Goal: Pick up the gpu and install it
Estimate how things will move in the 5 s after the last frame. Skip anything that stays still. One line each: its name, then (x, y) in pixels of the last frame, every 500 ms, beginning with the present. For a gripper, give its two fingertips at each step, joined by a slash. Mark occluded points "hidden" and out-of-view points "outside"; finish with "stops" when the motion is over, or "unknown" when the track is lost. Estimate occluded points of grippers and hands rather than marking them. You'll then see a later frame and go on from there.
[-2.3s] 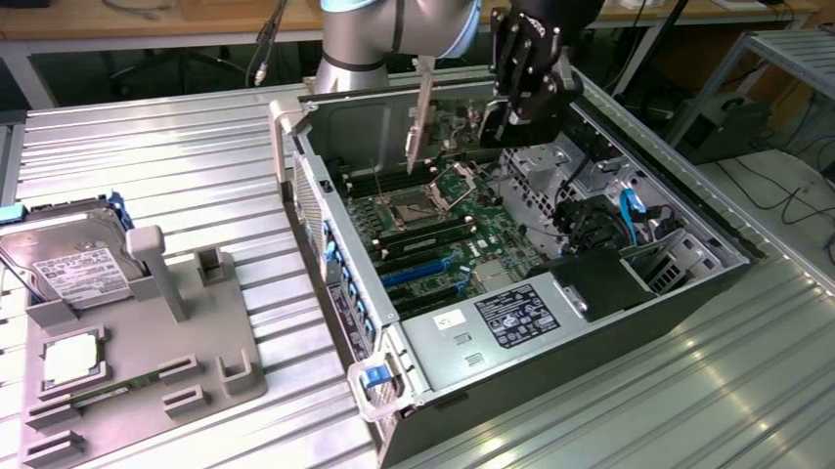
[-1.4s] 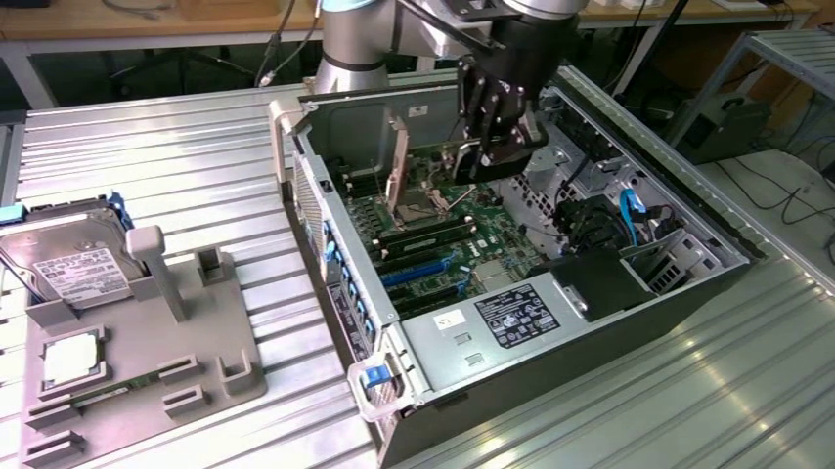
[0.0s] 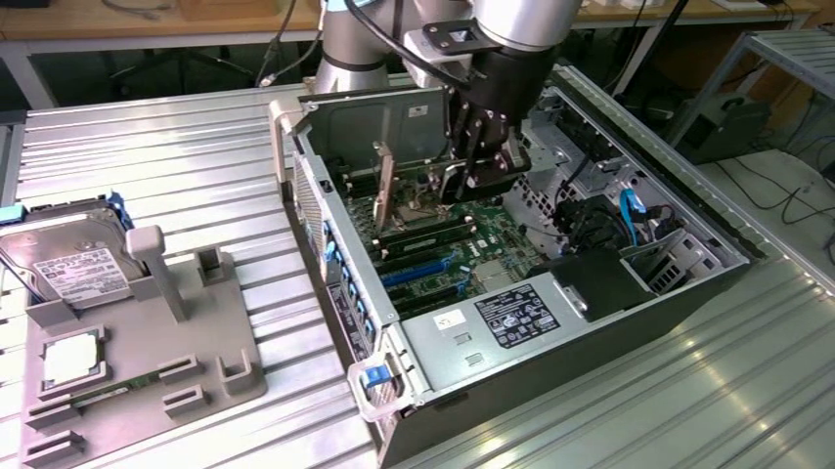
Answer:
graphics card with metal bracket: (424, 195) (424, 203) (422, 210) (420, 216) (417, 222) (416, 227) (416, 232) (415, 235) (414, 238) stops
gripper: (457, 181)/(465, 193) (456, 188)/(463, 201) (456, 196)/(463, 209) (451, 204)/(458, 216) (447, 210)/(453, 223) (446, 217)/(453, 230) (443, 223)/(450, 236) (441, 227)/(448, 240) (441, 232)/(448, 244) (439, 234)/(446, 247) (438, 238)/(445, 250)

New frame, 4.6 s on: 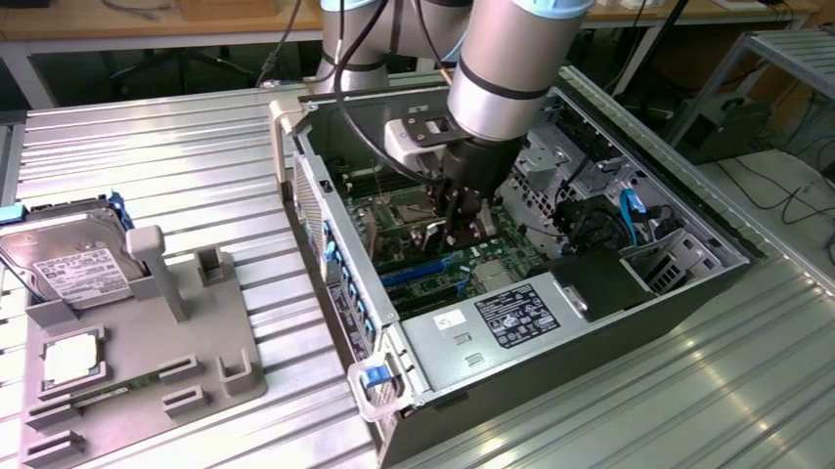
graphics card with metal bracket: (412, 241) (411, 243) (408, 247) (406, 250) (405, 251) (404, 252) stops
gripper: (439, 235)/(446, 247) (437, 239)/(444, 251) (434, 242)/(441, 255) (431, 245)/(438, 258) (430, 245)/(436, 258) (429, 246)/(436, 258) (428, 246)/(434, 259) stops

